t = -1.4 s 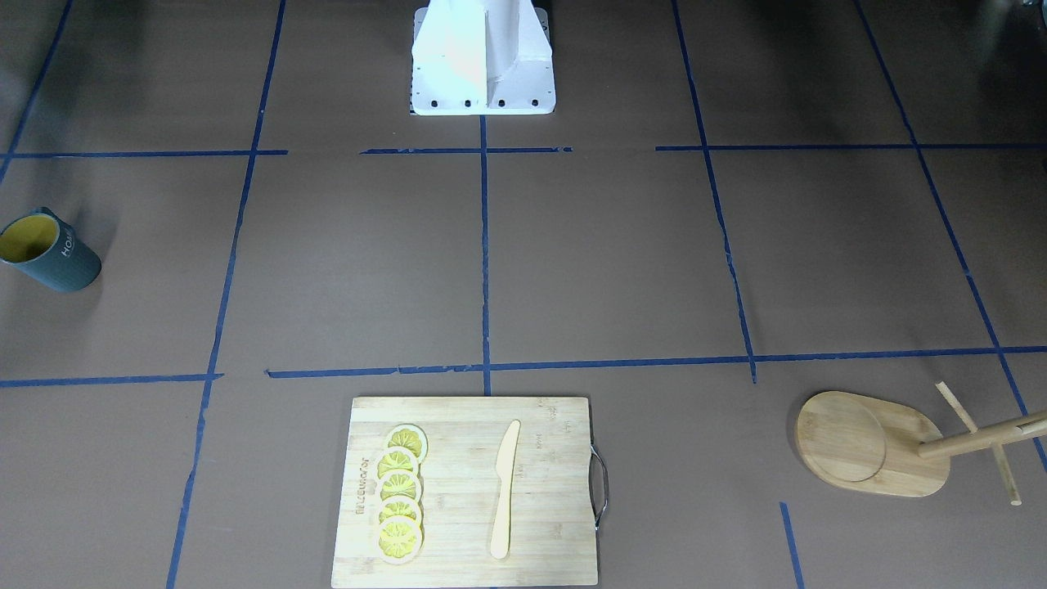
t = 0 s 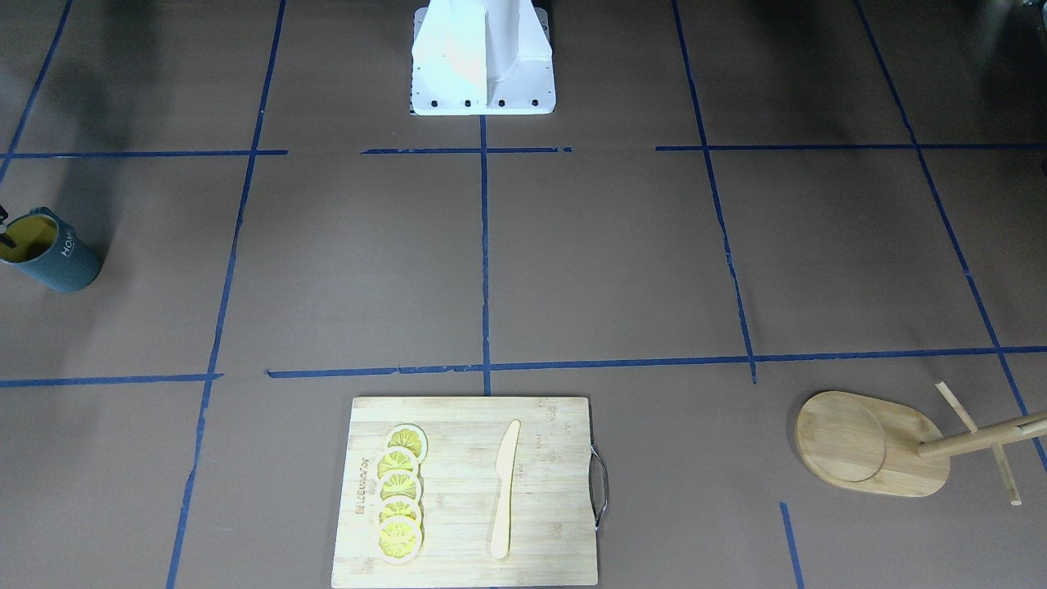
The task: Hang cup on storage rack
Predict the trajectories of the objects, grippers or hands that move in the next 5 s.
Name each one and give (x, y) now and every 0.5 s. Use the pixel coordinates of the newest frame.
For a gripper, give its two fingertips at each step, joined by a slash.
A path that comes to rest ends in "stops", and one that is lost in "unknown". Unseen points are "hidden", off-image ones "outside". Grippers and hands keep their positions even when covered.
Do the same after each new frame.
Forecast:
blue mug with yellow interior: (51, 252) (51, 252) (51, 252) (67, 253) (155, 257) (243, 261) (329, 260) (410, 251) (481, 244) stops
robot's right gripper: (10, 241)/outside (35, 239)/outside (44, 248)/outside (32, 269)/(27, 273) (51, 273)/(48, 274) (158, 263)/(156, 263) (319, 250)/(316, 250) (438, 243)/(435, 242) (458, 234)/(455, 233) (473, 238)/(442, 229) (448, 236)/(388, 222)

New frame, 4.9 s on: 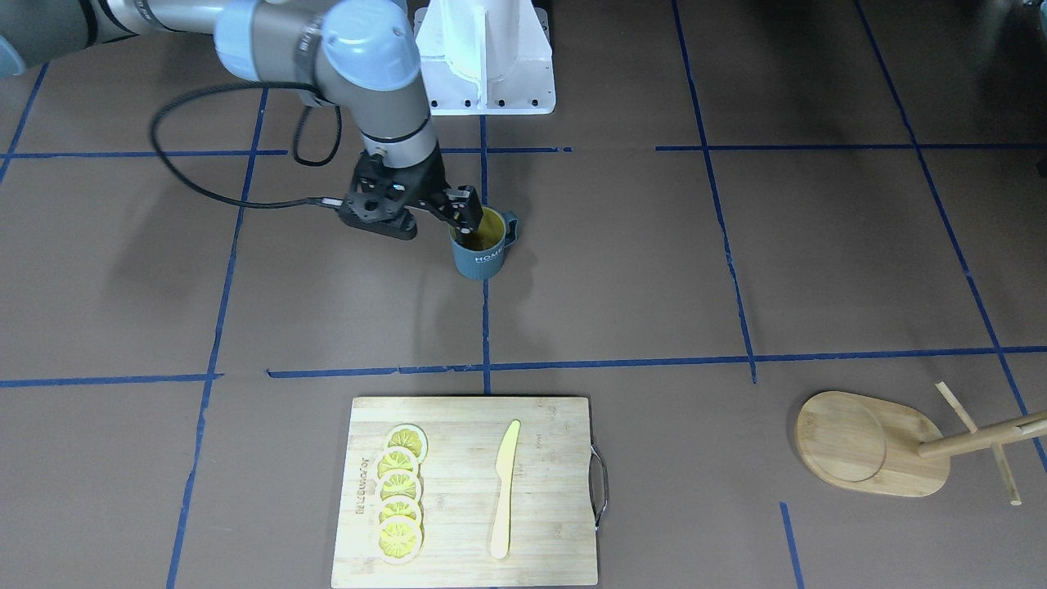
robot's left gripper: outside/(1041, 172) outside/(1035, 173) outside/(1023, 179) outside/(1026, 192) outside/(1026, 210) (939, 265)/(878, 224) (762, 267)/(722, 218) (615, 265)/(584, 218) (545, 241)/(516, 200) (521, 241)/(492, 201) (513, 249)/(488, 216)
robot's right gripper: (462, 236)/(404, 221) (332, 265)/(261, 260) (101, 285)/(18, 295) outside outside stops

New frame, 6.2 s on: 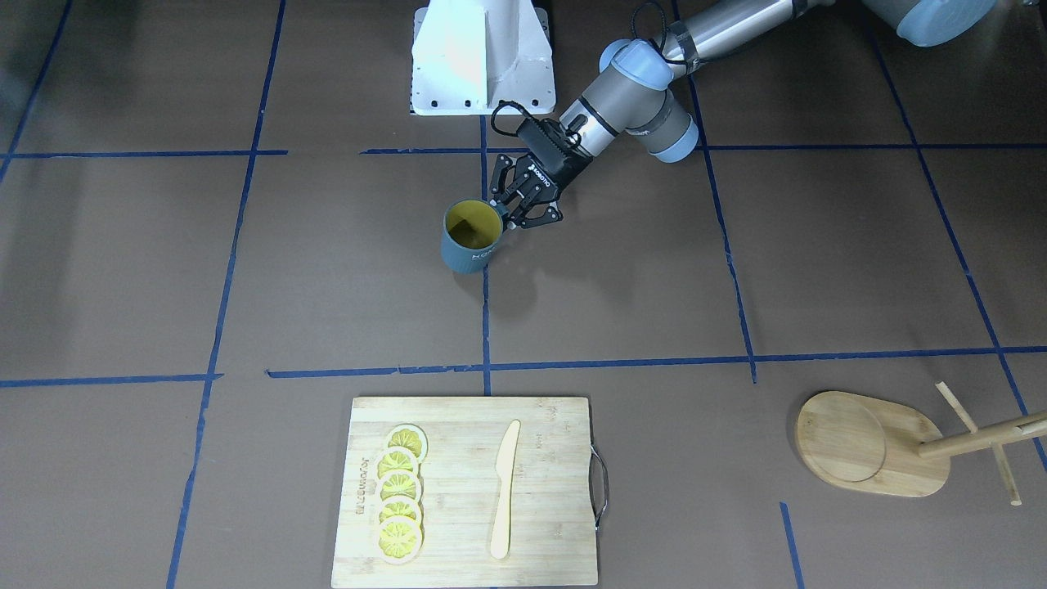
blue mug with yellow interior: (473, 237) (523, 262) (572, 288) (677, 320) (811, 355) (880, 380) (950, 405) (1003, 425) stops
robot's left gripper: (496, 238)/(488, 229) (493, 231)/(484, 222) (531, 248)/(527, 241) (633, 276)/(643, 273) (814, 318)/(837, 317) (935, 357)/(961, 357) (977, 376)/(1003, 375) (983, 380)/(1009, 379) stops

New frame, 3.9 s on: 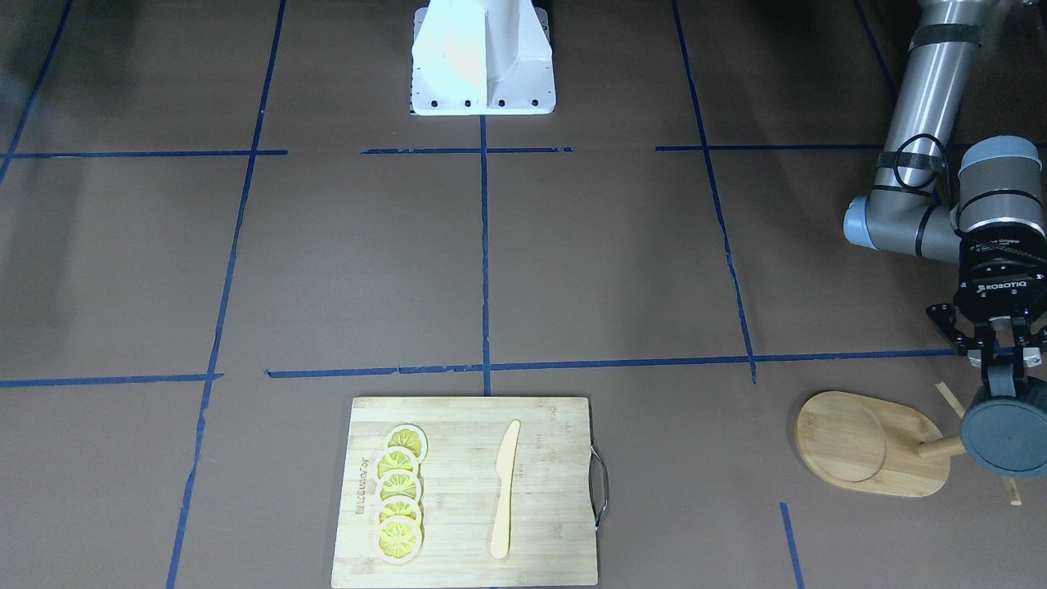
robot's left gripper: (988, 386)/(1013, 386) (986, 383)/(1010, 383) (983, 385)/(1007, 385) (962, 385)/(1011, 385) (945, 362)/outside (982, 283)/outside (964, 191)/outside (907, 219)/(930, 173) (941, 260)/(905, 219) outside/(982, 280) outside

